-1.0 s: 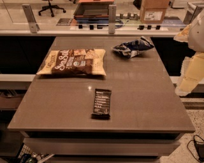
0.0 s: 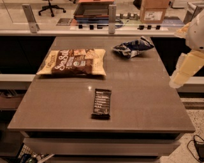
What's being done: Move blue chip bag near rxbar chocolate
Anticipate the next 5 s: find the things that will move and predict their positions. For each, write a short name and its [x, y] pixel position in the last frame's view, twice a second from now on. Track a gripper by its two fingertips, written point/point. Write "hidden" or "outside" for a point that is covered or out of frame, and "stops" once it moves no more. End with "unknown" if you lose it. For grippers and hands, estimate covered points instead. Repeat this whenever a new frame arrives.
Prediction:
robot gripper with yellow fingers: [174, 85]/[175, 34] [164, 74]/[171, 27] [154, 62]/[166, 20] [146, 58]/[157, 22] [137, 55]/[147, 24] [135, 57]/[144, 29] [133, 60]/[140, 34] [131, 60]/[138, 36] [129, 60]/[136, 38] [130, 56]/[134, 42] [130, 54]/[133, 43]

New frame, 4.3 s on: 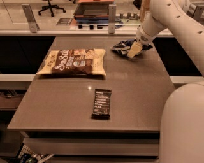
blue chip bag: [132, 48] [131, 47] [131, 47] [131, 46] [135, 45] [140, 44] [145, 45] [146, 51] [147, 59] [149, 69] [150, 79]
robot gripper with yellow fingers: [130, 56]/[134, 41] [130, 55]/[133, 43] [130, 53]/[132, 44] [131, 51]/[132, 45] [135, 49]/[137, 42] [141, 48]/[143, 41] [145, 50]/[147, 41] [147, 56]/[150, 46] [147, 64]/[150, 53] [148, 74]/[152, 62] [149, 85]/[153, 71]

